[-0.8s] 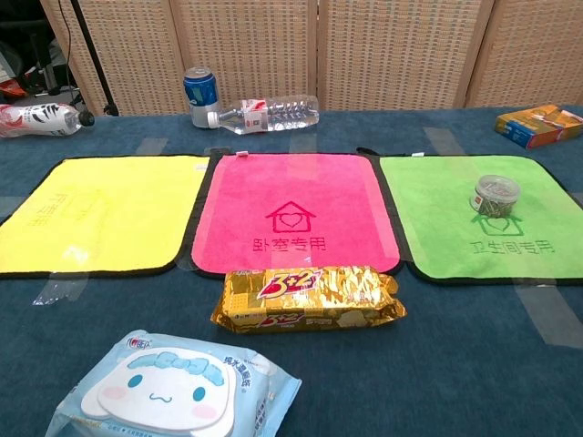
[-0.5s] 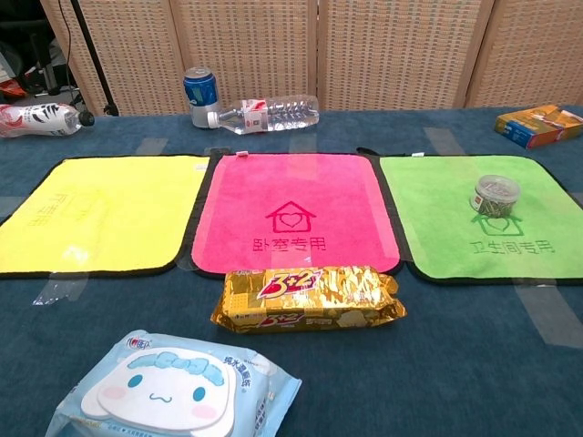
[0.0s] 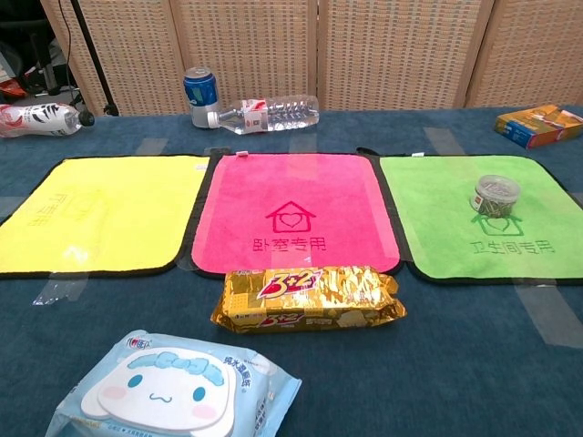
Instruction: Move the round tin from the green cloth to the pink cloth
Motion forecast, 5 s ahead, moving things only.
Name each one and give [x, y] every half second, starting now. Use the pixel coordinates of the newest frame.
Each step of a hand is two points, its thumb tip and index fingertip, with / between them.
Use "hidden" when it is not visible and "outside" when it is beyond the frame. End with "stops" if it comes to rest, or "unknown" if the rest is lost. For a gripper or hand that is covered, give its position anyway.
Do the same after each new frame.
small round clear tin: [496, 196] [496, 196] [496, 196] [496, 196] [496, 196] [496, 196] [496, 196] [490, 196] [472, 198] [444, 204] [414, 211]
five-fingered robot hand: outside outside outside [549, 187]/[521, 127] [535, 158]/[525, 118] [524, 181]/[516, 144] [507, 202]/[499, 166] [498, 209]/[488, 173] [479, 211]/[469, 174] [448, 218]/[441, 179] [416, 227]/[411, 186]

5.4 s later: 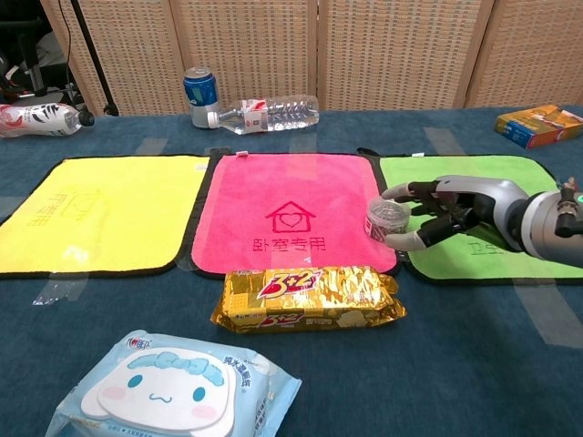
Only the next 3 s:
small round clear tin: [387, 219] [353, 228] [319, 236] [301, 241] [305, 239] stops
five-fingered robot hand: [386, 240]/[383, 196] [348, 252]/[349, 205] [310, 262]/[314, 212] [311, 255]/[313, 202] [421, 206]/[401, 145] [511, 222]/[468, 140] outside

